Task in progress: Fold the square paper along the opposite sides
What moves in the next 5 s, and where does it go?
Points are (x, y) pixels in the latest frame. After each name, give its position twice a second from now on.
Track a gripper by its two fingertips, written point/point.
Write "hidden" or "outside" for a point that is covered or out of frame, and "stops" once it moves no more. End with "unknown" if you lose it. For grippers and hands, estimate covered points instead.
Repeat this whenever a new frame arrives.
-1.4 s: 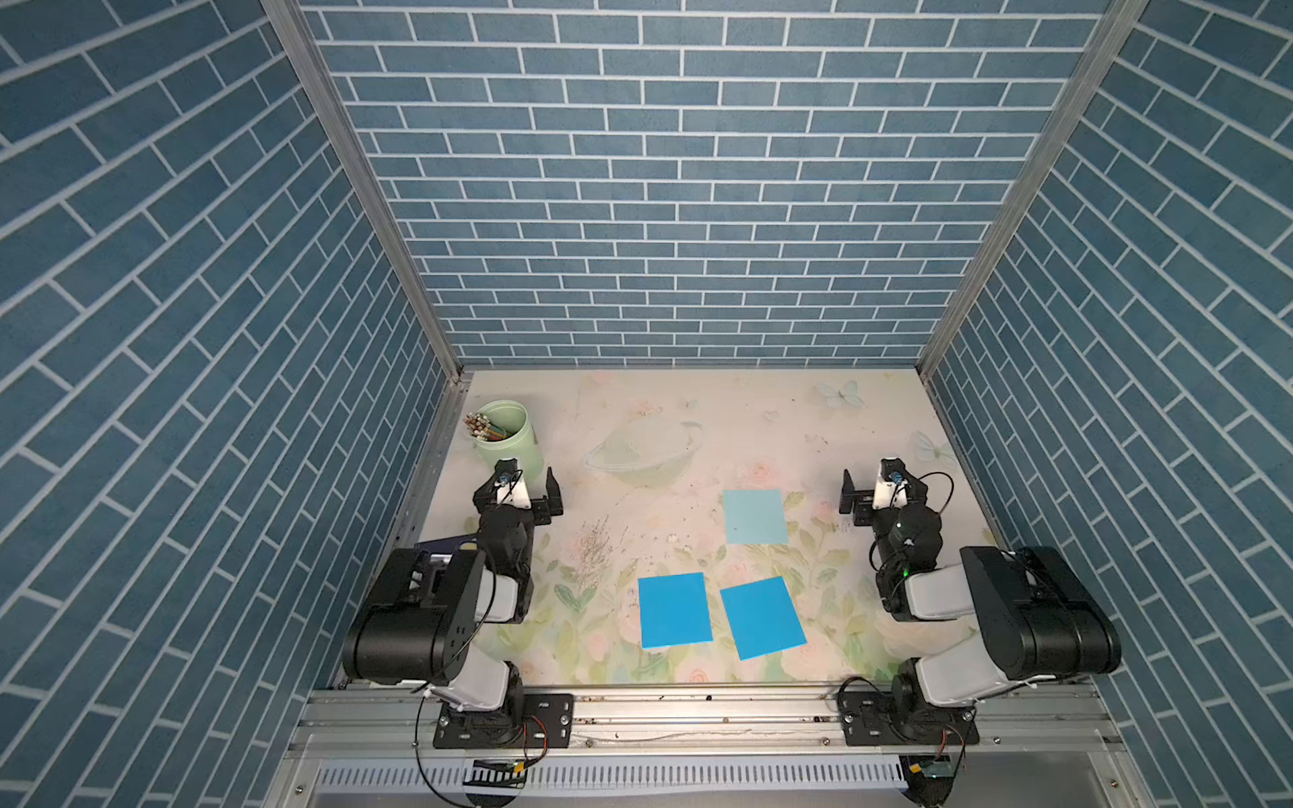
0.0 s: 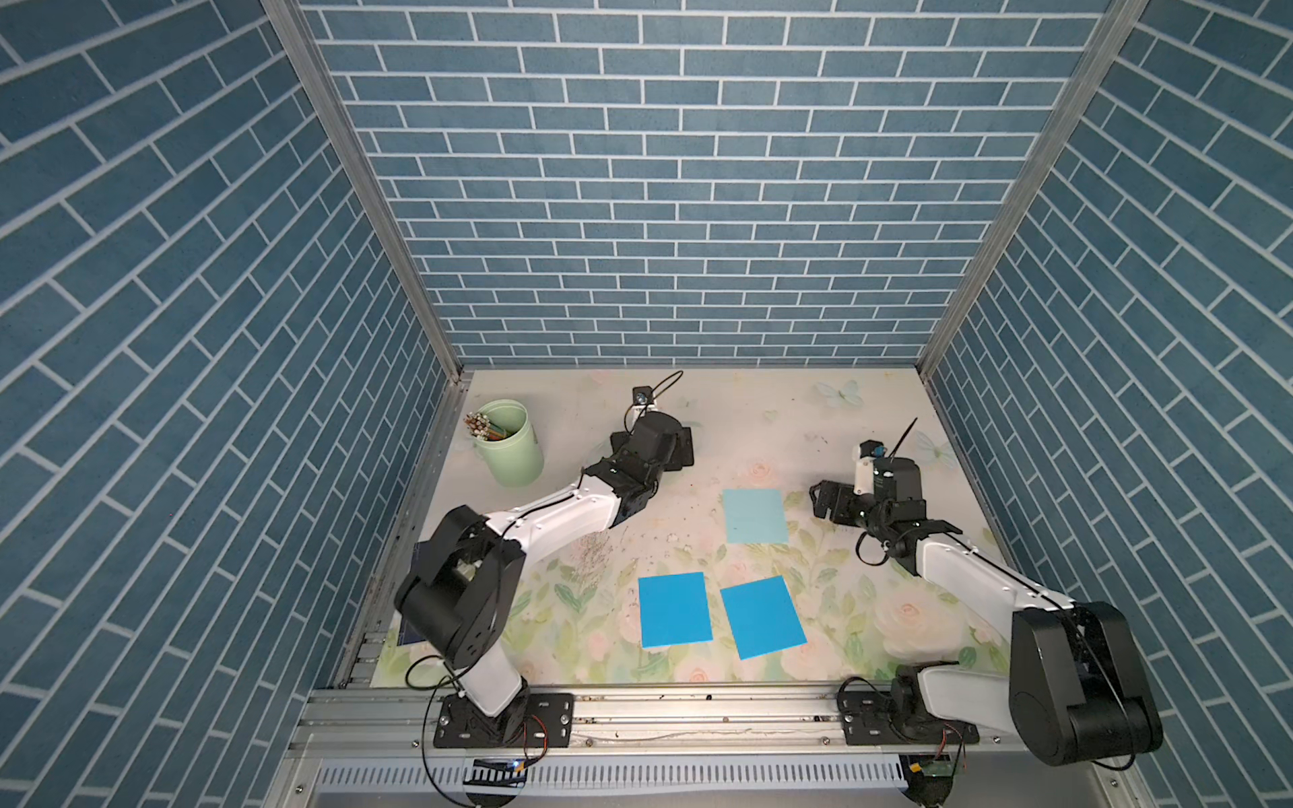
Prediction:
light blue square paper: (754, 515) (751, 514) (749, 512) (747, 511) (747, 511) (735, 501) (723, 500) (725, 488) (746, 450) (750, 442) (755, 422)
robot's left gripper: (635, 434)/(683, 431) (710, 476)/(737, 475) (718, 497)/(739, 494) (715, 494)/(740, 491) (708, 492)/(738, 489) (711, 493)/(741, 489) (718, 500)/(724, 499) (723, 472)/(729, 471) (744, 442)/(749, 442) (743, 439)/(750, 439) (693, 398)/(711, 399)
robot's right gripper: (810, 491)/(850, 498) (772, 521)/(800, 526) (747, 523)/(772, 523) (732, 522)/(755, 521) (764, 530)/(787, 532) (734, 526)/(755, 525) (725, 524)/(746, 523) (761, 475)/(782, 477) (761, 452)/(769, 456) (763, 449)/(763, 449) (777, 421)/(777, 420)

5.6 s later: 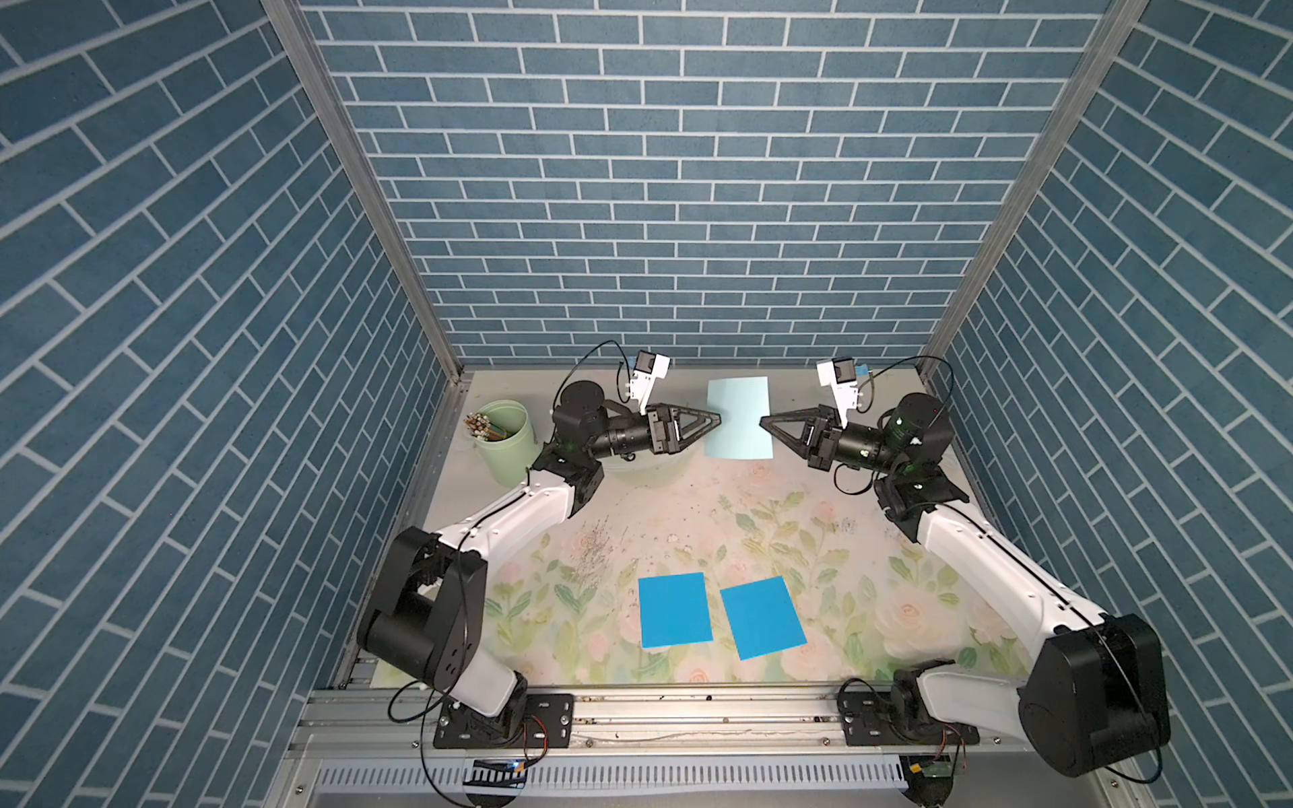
robot's left gripper: (706, 415)/(719, 419) (711, 416)/(714, 418) (707, 421)/(712, 423) (707, 422)/(707, 422) (733, 417)/(733, 418) (715, 408)/(715, 408) (713, 412)/(714, 412) (715, 417)/(715, 417) stops
robot's right gripper: (763, 420)/(763, 419) (768, 423)/(768, 422) (769, 420)/(770, 419) (768, 418)/(768, 418) (771, 424)/(783, 423) (760, 409)/(775, 405) (763, 416)/(777, 405) (737, 424)/(746, 409) (736, 419)/(740, 407) (732, 425)/(731, 416) (732, 423)/(731, 416)

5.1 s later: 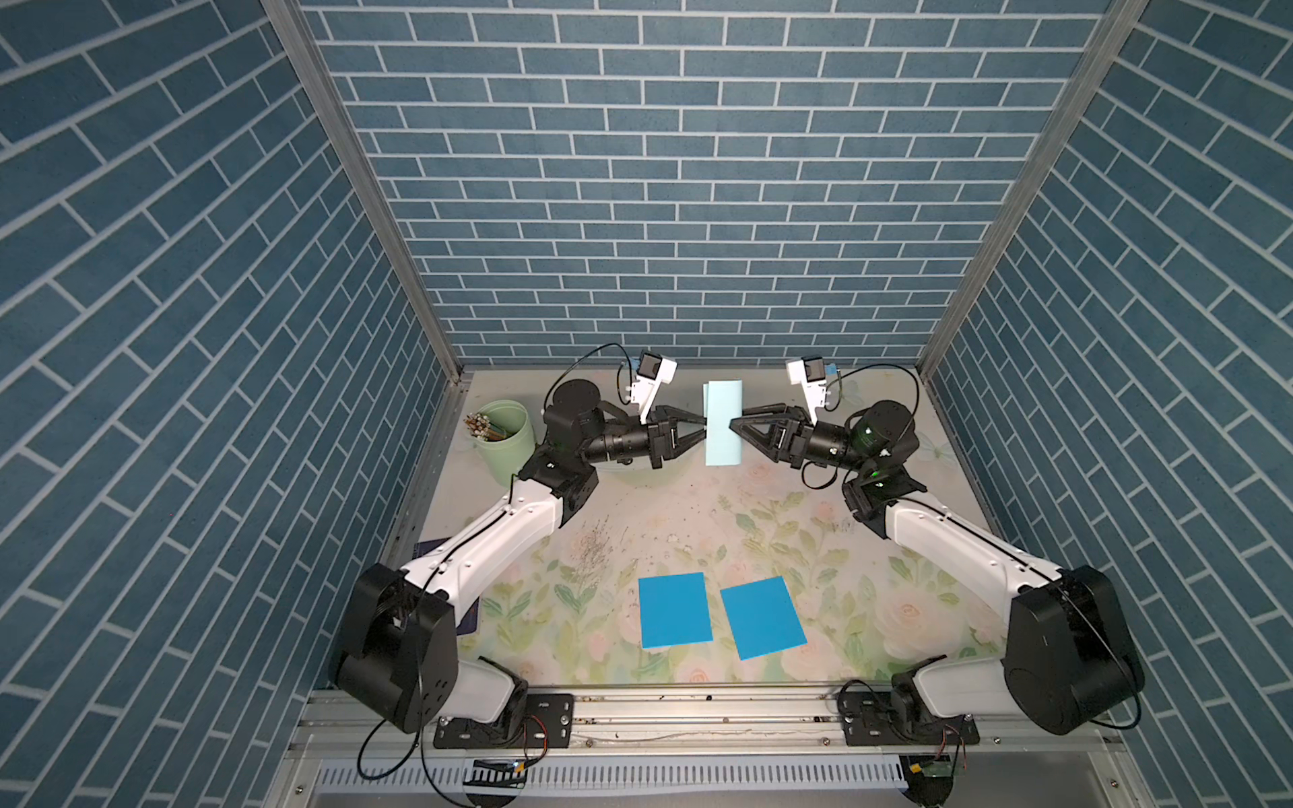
robot's left gripper: (717, 425)/(718, 425) (718, 426)/(718, 426) (717, 429)/(718, 429) (718, 430)/(719, 431) (718, 432)/(719, 433) (689, 405)/(702, 427) (716, 425)/(720, 430) (717, 425)/(718, 426) (718, 431)/(719, 432) stops

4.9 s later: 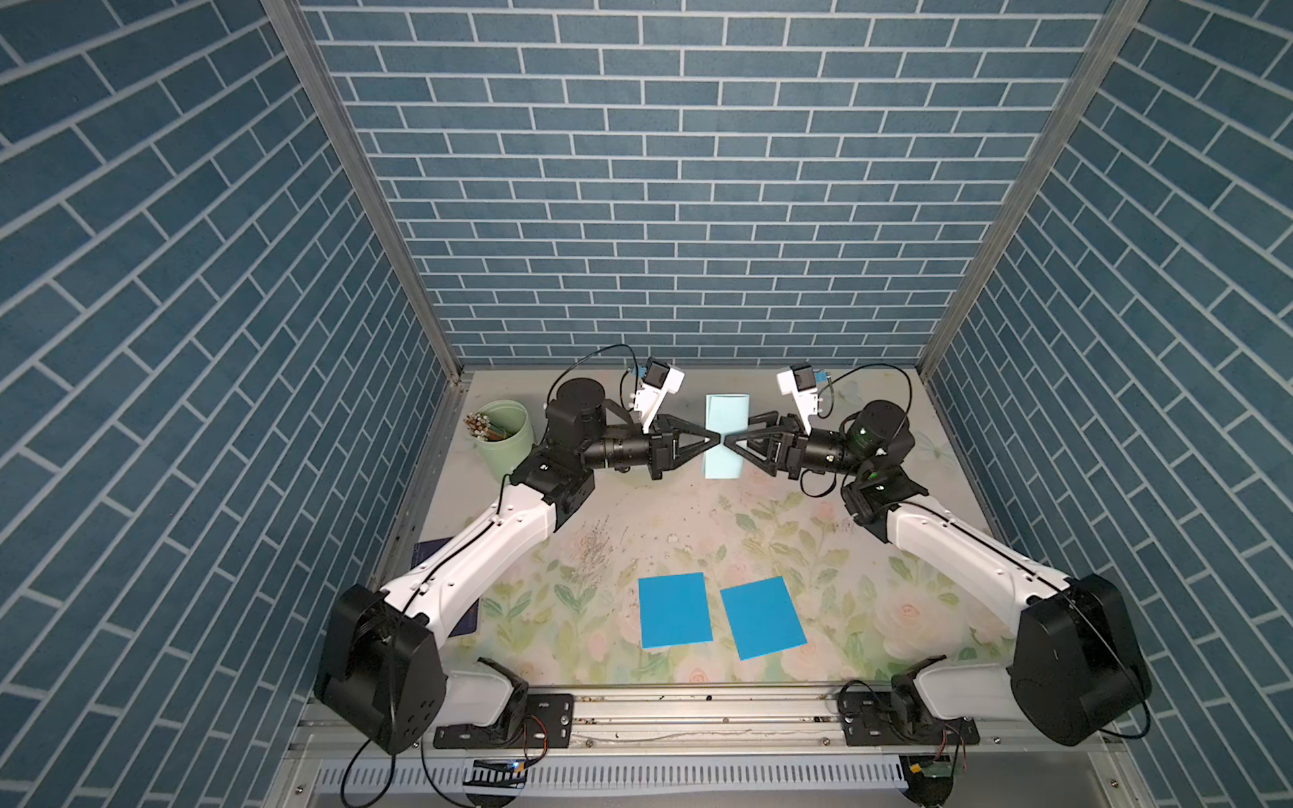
light blue square paper: (725, 436) (725, 434) (725, 432) (725, 434) (723, 457) (713, 499) stops
robot's left gripper: (719, 437)/(719, 438) (718, 433)/(718, 434) (717, 432)/(717, 433) (717, 433)/(717, 434) (718, 456)/(719, 456) (708, 502)/(709, 503) stops
robot's right gripper: (726, 439)/(725, 428) (728, 453)/(727, 451) (729, 462)/(728, 457) (730, 463)/(729, 461) (761, 479)/(767, 471) (733, 501)/(734, 500) (717, 512)/(718, 512) (721, 518)/(722, 518) (723, 514)/(724, 513) (712, 509)/(712, 509) (710, 520)/(710, 520)

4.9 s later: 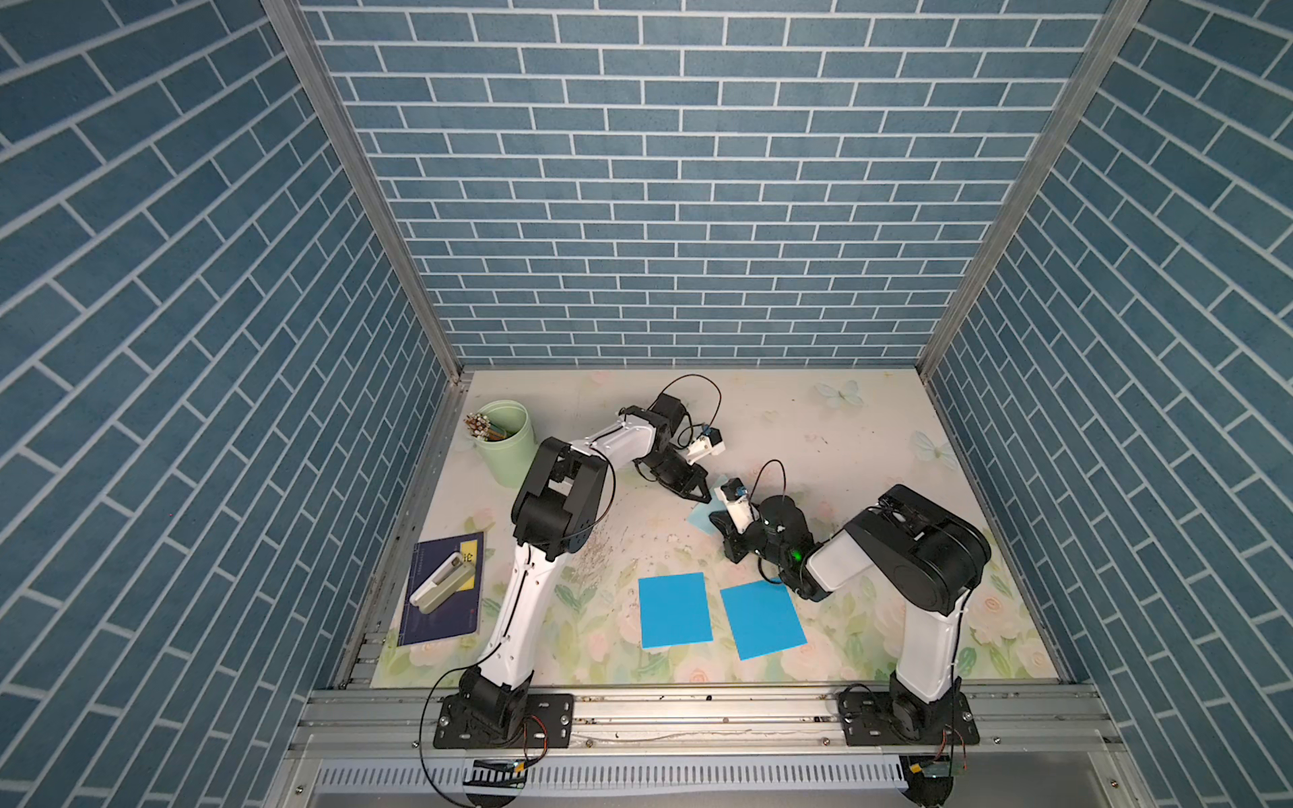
robot's right gripper: (710, 519)/(711, 518) (708, 525)/(709, 525) (704, 533)/(705, 532) (728, 488)/(729, 487) (722, 496)/(723, 496) (738, 488)/(739, 487) (715, 501)/(716, 501) (711, 515)/(711, 515) (705, 521)/(706, 521) (696, 528)/(697, 528) (693, 542)/(693, 541)

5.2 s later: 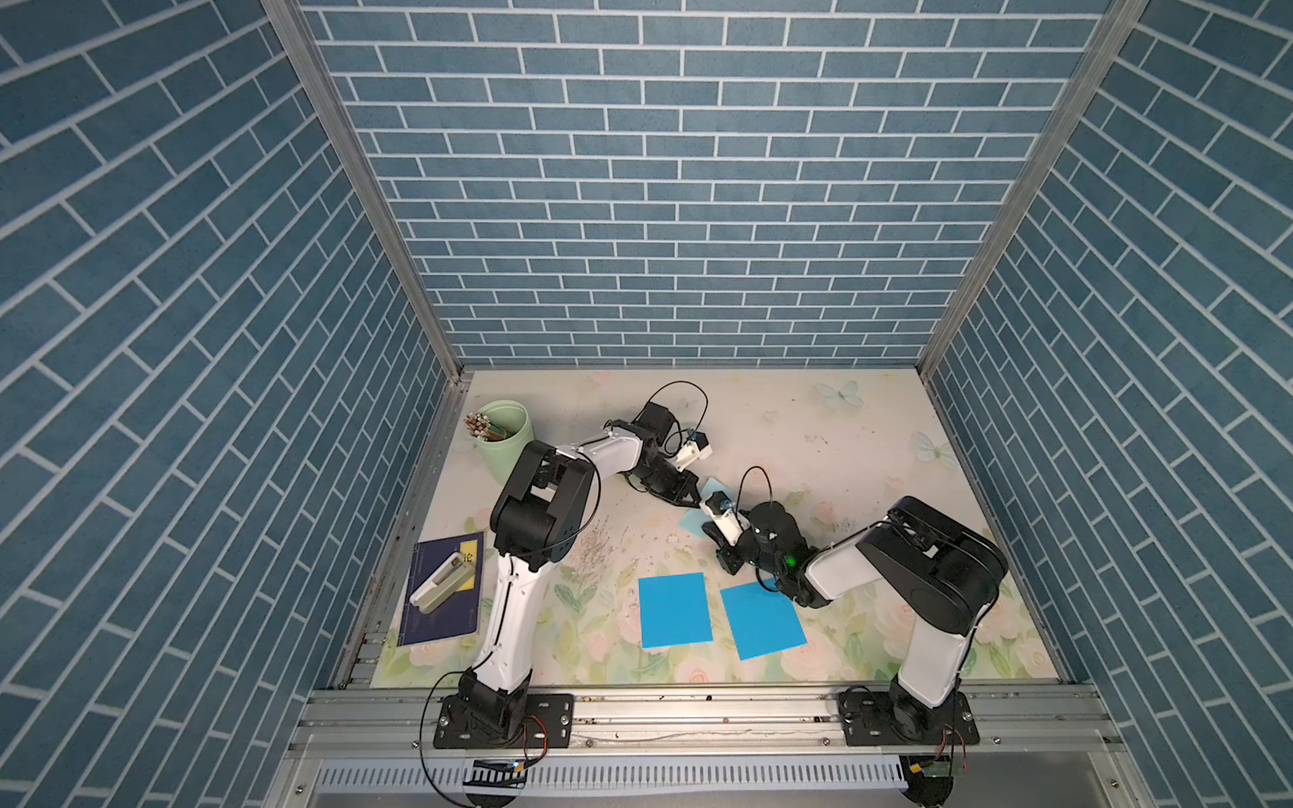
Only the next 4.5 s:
robot's right gripper: (702, 528)/(703, 528) (695, 523)/(695, 522) (701, 532)/(701, 531) (720, 531)/(720, 530) (715, 482)/(715, 481) (705, 486)/(706, 486) (717, 480)/(718, 479) (703, 482)/(704, 482) (700, 507)/(700, 506) (699, 515)/(700, 514)

